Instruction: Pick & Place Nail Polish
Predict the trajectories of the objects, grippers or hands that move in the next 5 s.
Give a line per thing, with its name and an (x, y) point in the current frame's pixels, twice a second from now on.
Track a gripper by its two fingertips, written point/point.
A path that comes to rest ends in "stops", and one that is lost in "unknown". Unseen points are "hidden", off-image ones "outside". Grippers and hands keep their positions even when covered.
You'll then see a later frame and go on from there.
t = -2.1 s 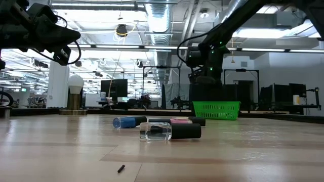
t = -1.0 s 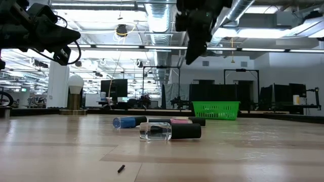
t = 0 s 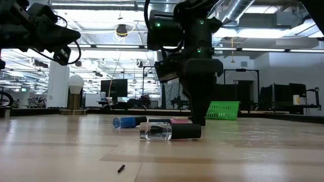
cream nail polish bottle: (189, 121) (187, 121) (201, 94) (214, 83) (223, 96) hidden hidden hidden hidden hidden hidden
robot's right gripper: (198, 132)/(197, 131) (198, 132)/(197, 132) (190, 74)/(191, 74) (221, 88)/(223, 88) (224, 97)/(227, 97) (227, 101)/(230, 101) (227, 101)/(232, 100) (228, 102)/(232, 102) (230, 111)/(235, 110) (229, 110)/(236, 109) (204, 90)/(214, 90)

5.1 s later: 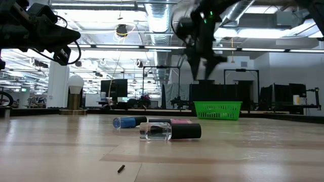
clear nail polish bottle: (170, 131) (170, 131) (170, 131) (170, 131) (170, 131) (170, 131) (170, 131) (169, 131) (165, 91) (163, 17) (189, 46)
robot's right gripper: (195, 81)/(205, 82) (176, 47)/(179, 53) (188, 15)/(181, 27) (188, 4)/(179, 29) (179, 23)/(170, 51) (175, 39)/(169, 63) (180, 117)/(175, 121) (194, 154)/(190, 148) (188, 121)/(188, 122) (163, 23)/(165, 26) (189, 48)/(191, 49)

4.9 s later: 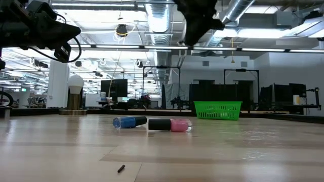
clear nail polish bottle: (186, 42) (199, 60) (206, 80) (212, 95) (212, 102) (212, 111) hidden hidden hidden hidden hidden
robot's right gripper: (187, 43)/(189, 44) (199, 61)/(201, 61) (214, 82)/(216, 82) (214, 96)/(214, 95) (214, 103)/(215, 103) (215, 110)/(216, 109) (205, 97)/(208, 96) (184, 64)/(187, 64) (164, 29)/(166, 33) outside (159, 25)/(156, 38)

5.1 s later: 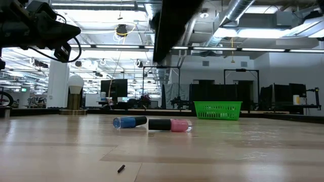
pink nail polish bottle: (171, 125) (173, 124) (174, 124) (174, 124) (174, 124) (175, 124) (180, 124) (189, 118) (202, 105) (215, 93) (227, 99)
robot's right gripper: (161, 49)/(157, 61) (168, 136)/(161, 134) (164, 139)/(163, 138) (151, 89)/(151, 89) (169, 90)/(170, 95) (171, 126)/(177, 127) (179, 135)/(180, 135) (161, 108)/(162, 109) (163, 57)/(163, 58) (197, 73)/(198, 73) (223, 103)/(224, 103)

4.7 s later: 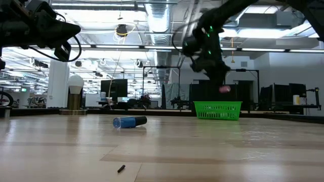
blue nail polish bottle: (130, 122) (130, 122) (130, 122) (130, 122) (130, 122) (130, 122) (134, 122) (139, 103) (162, 69) (204, 75) (221, 98)
robot's right gripper: (215, 90)/(216, 90) (220, 103)/(222, 103) (170, 54)/(175, 62) (119, 45)/(120, 55) (127, 85)/(124, 88) (132, 113)/(129, 113) (140, 128)/(137, 127) (142, 123)/(142, 123) (158, 60)/(158, 61) (205, 73)/(206, 73) (224, 100)/(226, 100)

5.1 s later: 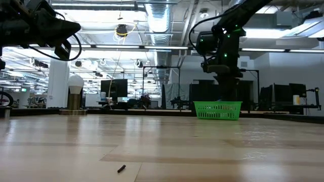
robot's right gripper: (222, 99)/(225, 99) (203, 41)/(207, 45) (252, 16)/(252, 17) (247, 47)/(247, 47) (247, 55)/(247, 55) stops

